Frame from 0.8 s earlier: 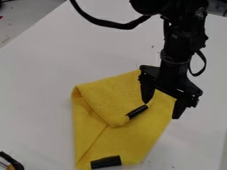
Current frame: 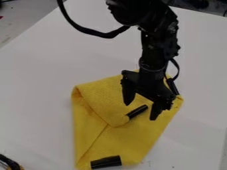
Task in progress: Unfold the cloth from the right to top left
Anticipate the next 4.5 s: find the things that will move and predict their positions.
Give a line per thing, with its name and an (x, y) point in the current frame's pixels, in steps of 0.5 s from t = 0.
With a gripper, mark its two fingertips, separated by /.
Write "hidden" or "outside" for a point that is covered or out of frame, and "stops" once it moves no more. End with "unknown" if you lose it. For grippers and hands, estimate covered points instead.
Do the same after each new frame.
yellow cloth: (122, 116) (122, 116) (122, 116) (122, 116) (122, 116) (121, 115) (121, 113) (119, 110) (116, 105) (113, 102)
black robot gripper: (127, 105)/(152, 120) (127, 110)/(144, 120) (133, 115)/(138, 117) (131, 114)/(140, 119) (128, 113)/(146, 123) (126, 98)/(138, 104) (124, 83)/(131, 86) (116, 70)/(119, 71) (102, 57)/(105, 58) (91, 46)/(94, 48)

